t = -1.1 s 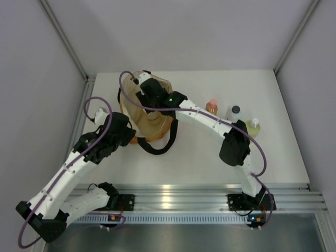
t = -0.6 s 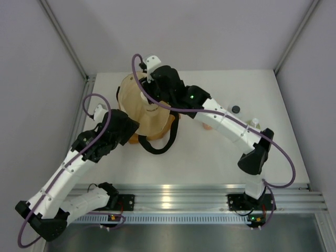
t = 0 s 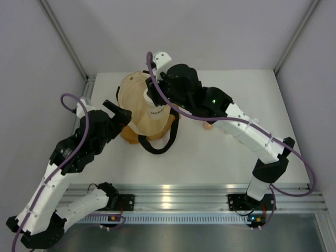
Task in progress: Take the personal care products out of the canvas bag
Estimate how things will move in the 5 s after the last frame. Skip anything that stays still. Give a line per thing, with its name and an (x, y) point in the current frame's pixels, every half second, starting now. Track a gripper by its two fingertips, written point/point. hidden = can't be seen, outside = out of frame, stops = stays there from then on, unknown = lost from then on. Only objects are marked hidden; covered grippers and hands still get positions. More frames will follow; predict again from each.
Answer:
white bottle with dark lettering: (154, 104) (169, 106) (190, 113) (208, 129) (214, 136) stops
robot's left gripper: (116, 126)/(130, 112) (103, 125)/(120, 112) (96, 117)/(116, 104) (97, 118)/(117, 106) (98, 122)/(118, 111) (100, 124)/(119, 113) (95, 116)/(117, 106) (80, 109)/(103, 97) (66, 127)/(89, 115) (73, 137)/(96, 127) (79, 136)/(102, 127)
robot's right gripper: (148, 92)/(156, 87) (162, 87)/(170, 81) (187, 101)/(195, 97) (209, 119)/(216, 116) (215, 126)/(222, 124) (214, 127)/(221, 126) (213, 109)/(234, 107) (249, 99)/(275, 102) (277, 126)/(305, 129) (273, 130)/(302, 133) (269, 131)/(297, 134)

